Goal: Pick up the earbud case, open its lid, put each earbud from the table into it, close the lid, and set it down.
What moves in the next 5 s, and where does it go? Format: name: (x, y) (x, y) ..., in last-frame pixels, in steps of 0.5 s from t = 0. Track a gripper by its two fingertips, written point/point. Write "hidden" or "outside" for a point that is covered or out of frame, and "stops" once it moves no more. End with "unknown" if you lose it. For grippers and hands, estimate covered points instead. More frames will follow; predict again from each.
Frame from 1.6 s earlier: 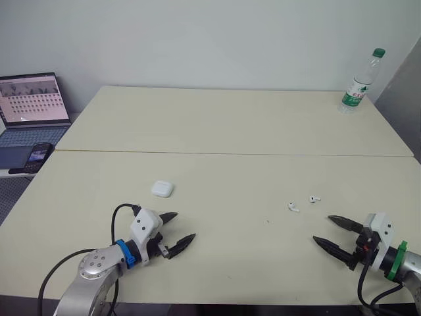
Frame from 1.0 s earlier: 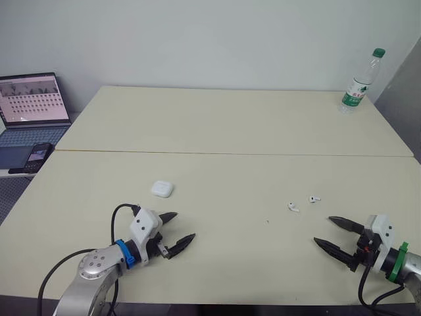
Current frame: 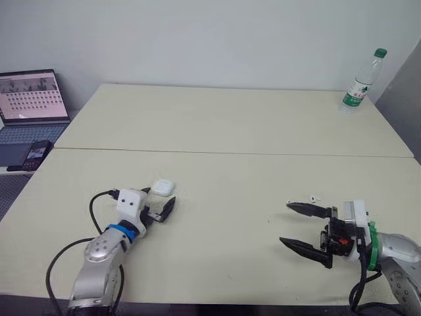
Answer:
white earbud case: (162, 189) (189, 174) (215, 159) (241, 144) (245, 147) (249, 147) (256, 145) (254, 165) (245, 184) (244, 188) (244, 189)
left gripper: (151, 188)/(176, 196) (178, 171)/(201, 182) (206, 154)/(226, 167) (234, 137)/(251, 153) (237, 139)/(254, 158) (234, 142)/(251, 162) (228, 146)/(245, 170) (229, 160)/(239, 180) (238, 177)/(242, 196) (238, 182)/(242, 195) (238, 183)/(242, 194)
right gripper: (286, 205)/(279, 238) (275, 186)/(270, 209) (265, 168)/(261, 180) (254, 149)/(251, 151) (246, 147)/(241, 151) (252, 145)/(248, 147) (261, 143)/(257, 145) (262, 162)/(257, 167) (256, 177)/(249, 187) (254, 179)/(246, 191) (252, 174)/(244, 191)

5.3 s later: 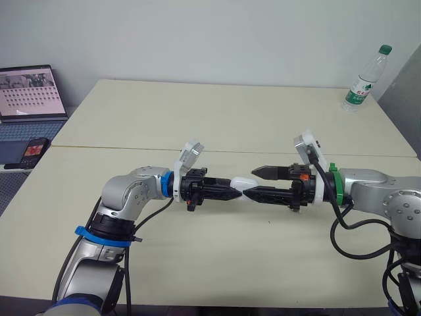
white earbud case: (244, 189) (244, 190) (244, 190) (243, 190) (240, 186) (233, 182) (231, 181) stops
white earbud: (293, 207) (293, 207) (293, 207) (293, 207) (293, 207) (293, 207) (295, 209) (308, 222) (333, 244) (336, 247) hidden
left gripper: (238, 184)/(243, 194) (238, 184)/(243, 195) (238, 185)/(242, 195) (237, 185)/(242, 195) (234, 184)/(239, 194) (228, 182)/(233, 191) (226, 182)/(231, 191) stops
right gripper: (251, 172)/(242, 192) (253, 171)/(243, 191) (255, 171)/(243, 191) (262, 168)/(249, 188) (288, 165)/(273, 186) (294, 197)/(286, 221) (294, 207)/(290, 214) (308, 219)/(305, 225) (332, 240)/(332, 248) (335, 243)/(335, 250) (336, 244)/(336, 251)

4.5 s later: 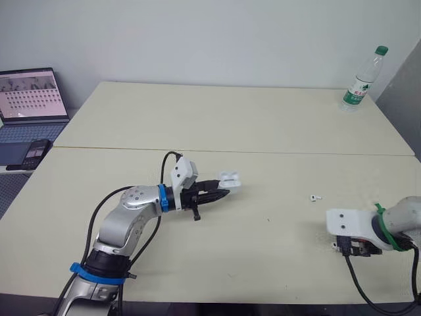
white earbud case: (230, 182) (229, 182) (228, 181) (228, 181) (235, 169) (243, 157) (249, 149) (253, 147) stops
white earbud: (336, 247) hidden hidden hidden hidden hidden (271, 150) (257, 141) (252, 143) (250, 147) (250, 149)
left gripper: (224, 182)/(230, 191) (224, 182)/(230, 190) (223, 182)/(229, 190) (223, 182)/(229, 190) (231, 171)/(238, 178) (238, 159)/(247, 166) (245, 152)/(254, 158) (249, 149)/(258, 155) stops
right gripper: (335, 243)/(335, 250) (336, 244)/(336, 251) (337, 245)/(337, 252) (338, 246)/(337, 253) (315, 209)/(312, 215) (292, 172)/(287, 177) (273, 147)/(267, 151) (259, 139)/(254, 140) (253, 140)/(249, 141) (252, 144)/(246, 146) (266, 142)/(244, 146)

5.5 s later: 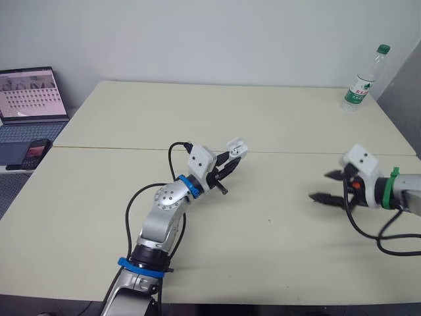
white earbud case: (237, 149) (222, 161) (224, 166) (224, 165) (224, 167) (232, 160) (244, 149) (248, 148) (248, 147) (249, 148) (250, 151)
white earbud: (234, 152) (220, 164) (221, 168) (221, 168) (221, 170) (229, 163) (241, 152) (244, 150) (244, 150) (245, 151) (246, 154)
white earbud: (314, 199) (314, 199) (314, 199) (315, 198) (315, 197) (298, 173) (270, 136) (259, 136) (258, 140) (255, 143) (255, 146)
left gripper: (232, 151)/(241, 157) (218, 163)/(224, 171) (219, 166)/(226, 175) (219, 166)/(226, 174) (220, 168)/(226, 176) (227, 161)/(235, 169) (240, 151)/(248, 157) (243, 150)/(252, 156) (243, 149)/(253, 154) (243, 151)/(253, 157) (244, 153)/(253, 160)
right gripper: (324, 175)/(309, 196) (327, 180)/(326, 207) (319, 181)/(318, 206) (316, 183)/(316, 204) (315, 190)/(315, 199) (298, 170)/(295, 175) (271, 133)/(266, 138) (258, 135)/(252, 138) (259, 138)/(253, 141) (259, 139)/(251, 144) (270, 133)/(257, 142)

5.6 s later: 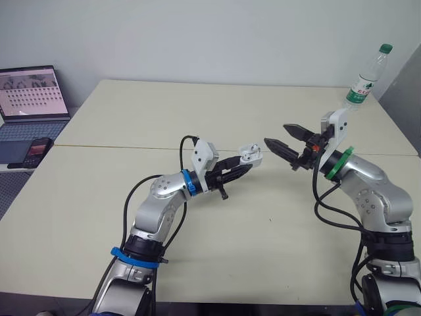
white earbud case: (251, 155) (253, 159) (254, 162) (254, 163) (254, 164) (254, 165) (255, 168) (256, 171) (256, 177) (255, 184) (254, 202)
white earbud: (247, 158) (249, 161) (249, 163) (249, 164) (249, 165) (250, 166) (250, 169) (251, 172) hidden hidden hidden
white earbud: (255, 150) (257, 153) (258, 156) (257, 157) (258, 159) (259, 164) (260, 168) (262, 171) hidden hidden hidden
left gripper: (245, 157)/(253, 165) (246, 159)/(254, 169) (247, 161)/(255, 171) (247, 162)/(255, 172) (247, 163)/(255, 173) (248, 165)/(255, 174) (248, 168)/(255, 178) (249, 171)/(256, 181) (249, 175)/(256, 185) (249, 179)/(255, 190) (248, 198)/(255, 206)
right gripper: (283, 125)/(264, 139) (278, 132)/(261, 151) (278, 134)/(262, 155) (278, 135)/(263, 156) (276, 135)/(261, 157) (275, 137)/(262, 157) (276, 138)/(267, 153) (278, 139)/(271, 149) (274, 156)/(269, 162) (268, 177)/(265, 180) (291, 184)/(289, 186)

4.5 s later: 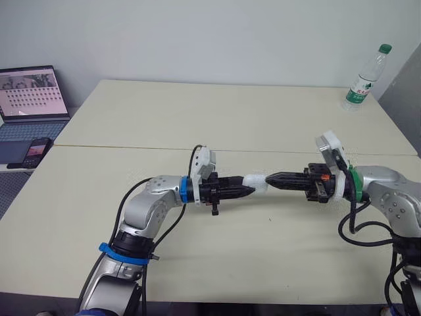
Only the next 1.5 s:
white earbud case: (255, 184) (254, 202) stops
left gripper: (249, 179)/(255, 190) (248, 198)/(255, 206) (236, 190)/(247, 205) (230, 184)/(242, 205)
right gripper: (268, 177)/(265, 180) (291, 184)/(289, 186) (300, 196)/(297, 201) (306, 204)/(301, 210)

